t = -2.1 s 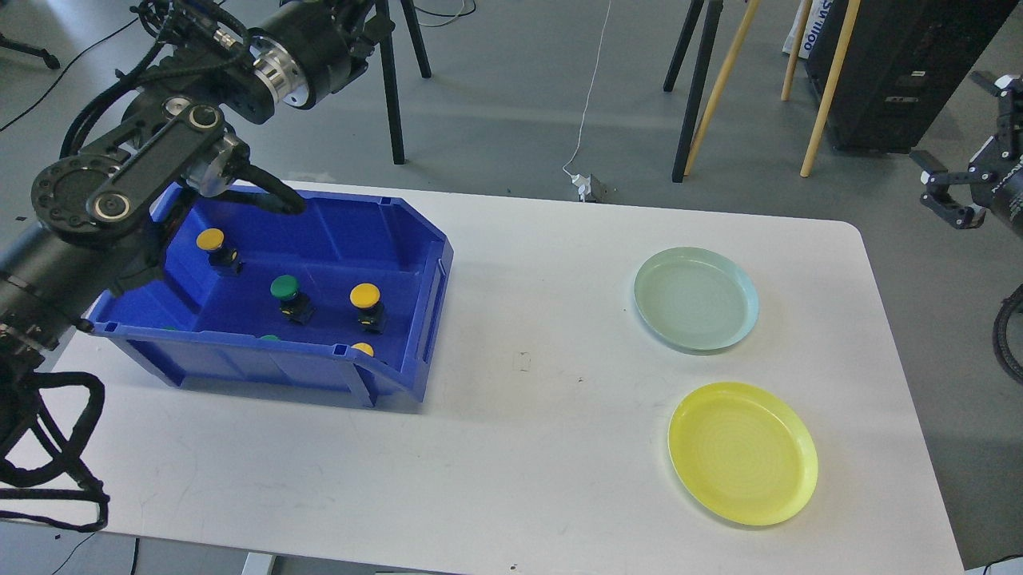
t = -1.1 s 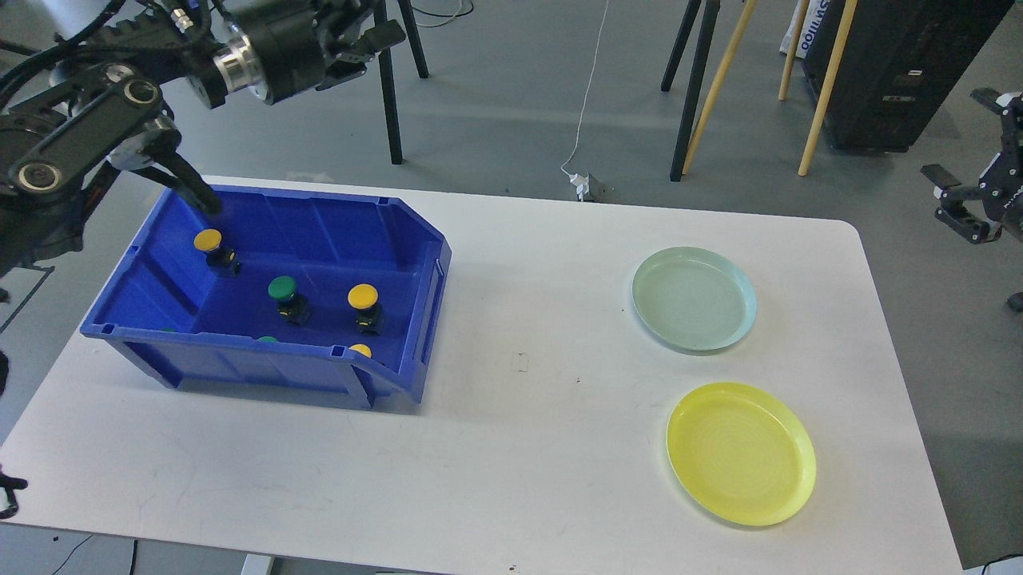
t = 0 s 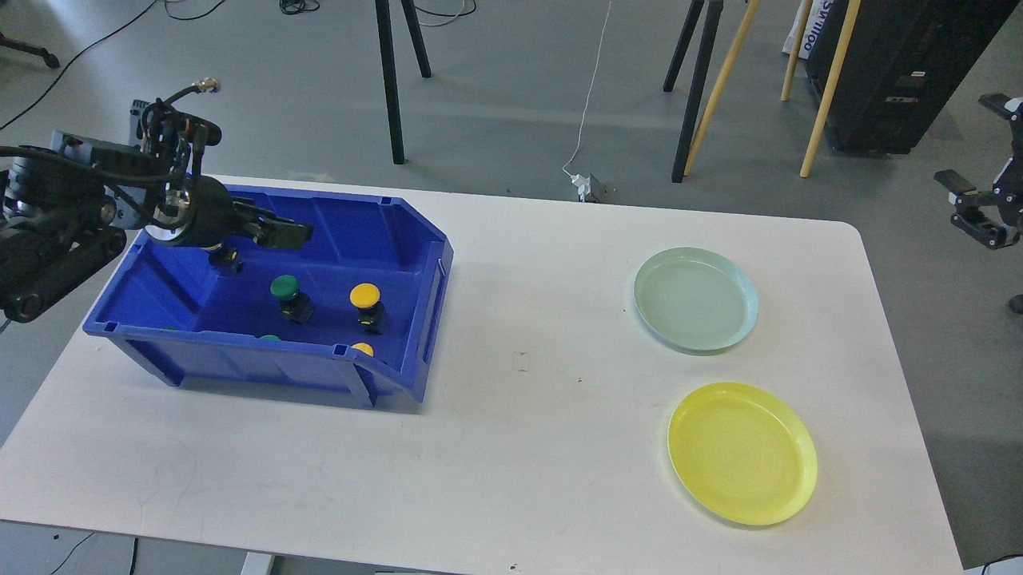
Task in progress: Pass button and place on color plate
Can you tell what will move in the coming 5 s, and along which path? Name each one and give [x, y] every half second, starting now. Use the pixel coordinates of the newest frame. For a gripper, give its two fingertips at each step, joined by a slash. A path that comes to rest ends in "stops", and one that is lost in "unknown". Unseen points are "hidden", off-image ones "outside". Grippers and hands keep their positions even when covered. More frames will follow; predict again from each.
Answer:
green push button: [291, 299] [291, 299] [291, 299] [292, 298] [295, 297] [303, 296] [301, 292] [256, 257] [248, 195] hidden [550, 11]
robot's left gripper: [295, 232]/[239, 211] [287, 292]/[232, 275] [314, 300]/[263, 285] [301, 311]/[273, 303] [292, 308]/[268, 300] [311, 301]/[282, 294] [311, 293]/[295, 289] [254, 253]/[237, 251] [262, 165]/[246, 165] outside outside/[533, 10]
robot's right gripper: [989, 99]/[945, 169] [967, 111]/[930, 180] [940, 120]/[907, 186] [939, 121]/[907, 188] [936, 123]/[904, 189] [934, 122]/[904, 188] [932, 123]/[903, 189] [927, 123]/[899, 188] [886, 134]/[862, 197] [849, 47]/[814, 116] [739, 9]/[699, 83]

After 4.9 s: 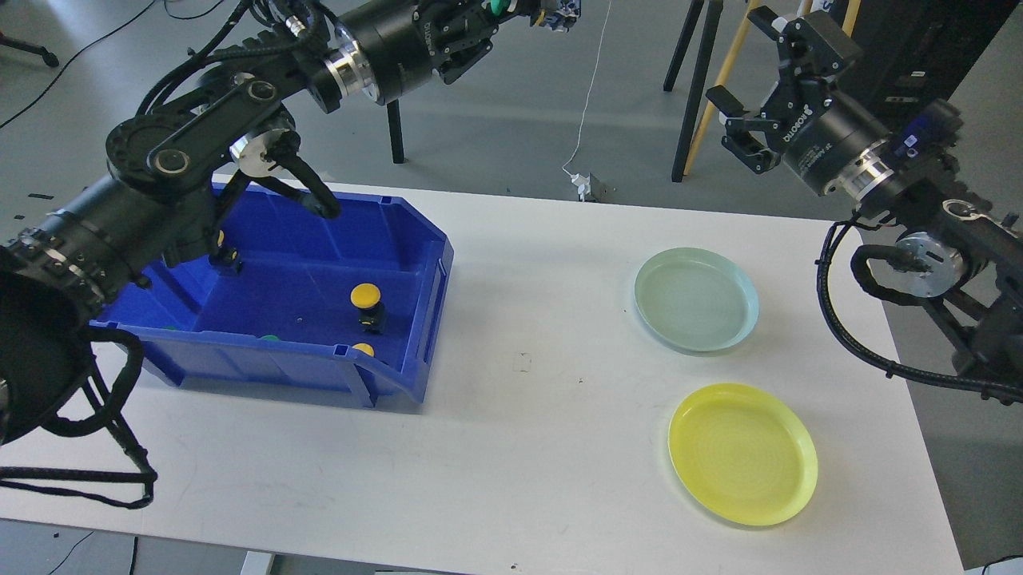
green push button: [539, 10] [604, 21] [628, 8] [629, 13] [625, 11] [625, 11] [622, 11] [610, 15] [647, 85] [694, 216] [713, 287]
robot's left gripper: outside/[521, 11] [598, 1]/[593, 29] outside/[614, 15] outside/[615, 25] outside/[609, 26] outside/[596, 61] outside/[596, 70] outside/[575, 62] outside/[501, 49] outside outside/[366, 9]
robot's right gripper: [756, 13]/[716, 87] outside/[653, 55] outside/[634, 39] outside/[635, 10] outside/[638, 1] outside outside [621, 3]/[617, 14] [723, 18]/[718, 30] [737, 223]/[738, 235] [726, 253]/[735, 291]

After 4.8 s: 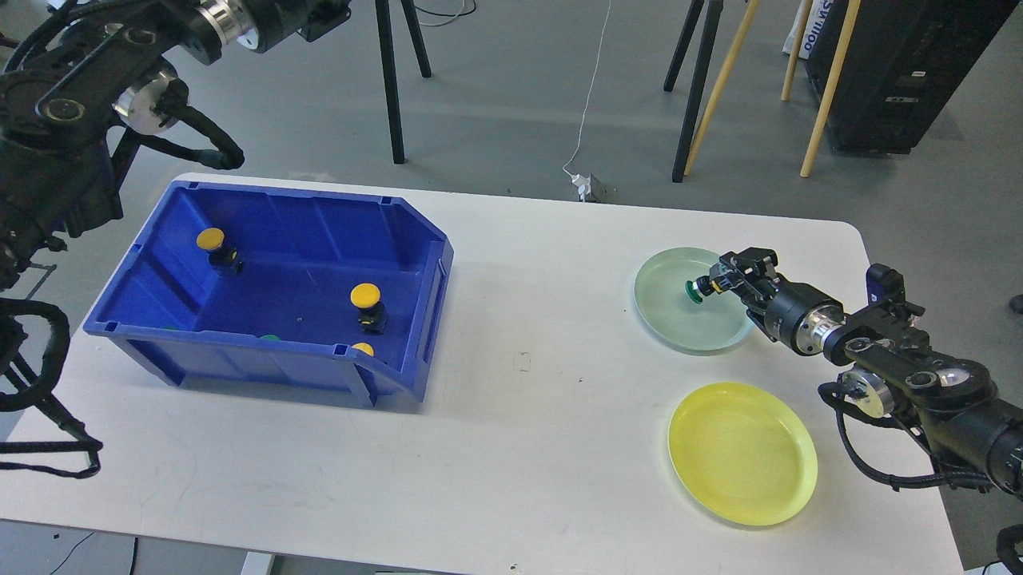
green push button: [711, 283] [717, 298] [722, 314] [726, 326] stops
yellow push button: [368, 307] [368, 307] [368, 307] [368, 307] [368, 307] [368, 307] [371, 307] [365, 297] [340, 155] [415, 101] [509, 64]
robot's left gripper: outside outside/[332, 35] [328, 159]/[279, 149] [362, 273]/[317, 245] [376, 305]/[332, 282] [370, 324]/[343, 308] [376, 307]/[359, 299] [367, 296]/[356, 291] [324, 193]/[312, 190] [424, 11]/[419, 26] [557, 20]/[552, 37]
robot's right gripper: [726, 254]/[734, 287] [735, 233]/[742, 278] [841, 183]/[837, 236] [844, 171]/[839, 224] [839, 175]/[836, 228] [836, 177]/[833, 229] [837, 176]/[834, 228] [839, 176]/[836, 228] [814, 158]/[811, 212] [749, 74]/[735, 133] [646, 24]/[622, 94]

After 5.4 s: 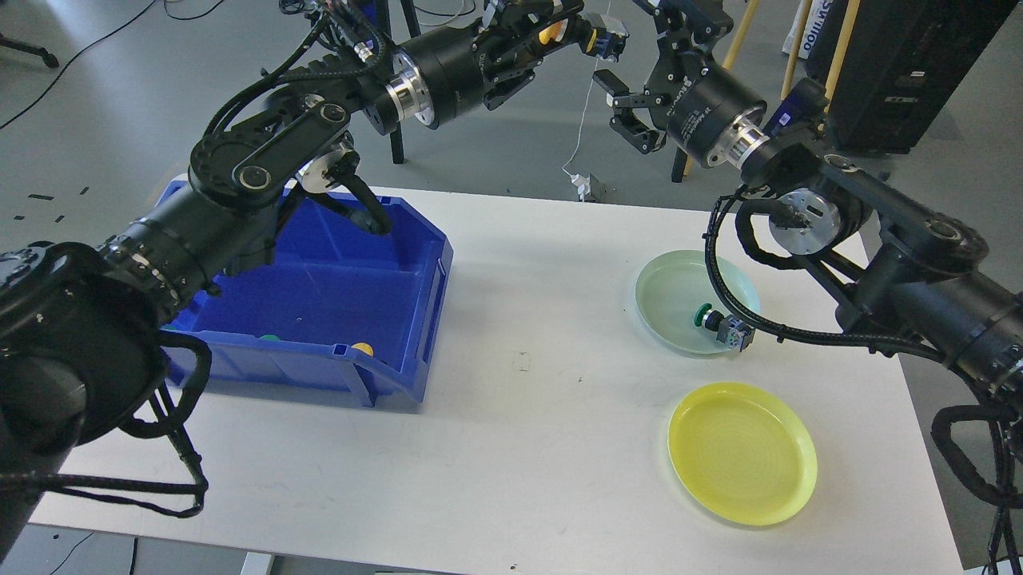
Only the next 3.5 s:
yellow push button: [582, 35] [589, 33] [584, 31] [587, 32] [677, 189] [774, 360] [770, 408] [740, 415]
robot's left gripper: [571, 24]/[566, 41] [580, 21]/[575, 38] [575, 14]/[568, 43] [545, 10]/[530, 75] outside/[419, 42] outside outside outside
robot's right gripper: outside/[598, 69] [592, 8]/[578, 45] [585, 19]/[582, 28] [587, 16]/[584, 25] [682, 69]/[678, 80] [769, 336]/[769, 347] [799, 409]/[806, 453] [813, 337]/[819, 398]

